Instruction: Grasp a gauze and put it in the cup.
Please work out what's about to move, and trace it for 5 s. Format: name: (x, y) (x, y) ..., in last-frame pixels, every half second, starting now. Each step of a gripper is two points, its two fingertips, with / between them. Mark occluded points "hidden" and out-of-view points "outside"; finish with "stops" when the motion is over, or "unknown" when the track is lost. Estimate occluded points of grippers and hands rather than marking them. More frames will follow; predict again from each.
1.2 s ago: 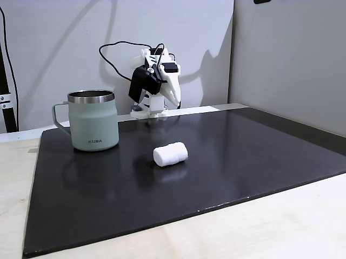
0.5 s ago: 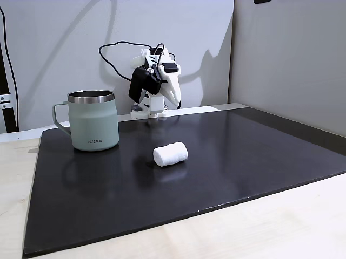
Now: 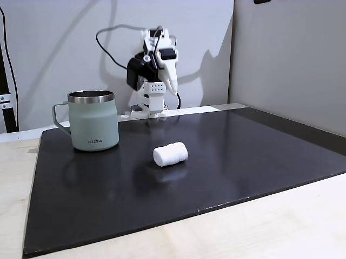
white gauze roll: (170, 154) (170, 154) (170, 154) (170, 154) (170, 154) (168, 154) (160, 148) (159, 116) (149, 82) (110, 65) (86, 67)
white robot gripper: (176, 93)/(173, 94) (170, 83)/(166, 82) (172, 100)/(165, 98) (173, 120)/(161, 117) (174, 149)/(161, 142) (183, 159)/(169, 151) (174, 153)/(165, 146) (173, 122)/(166, 116) (164, 90)/(158, 84) (122, 73)/(122, 70) (96, 75)/(99, 72)

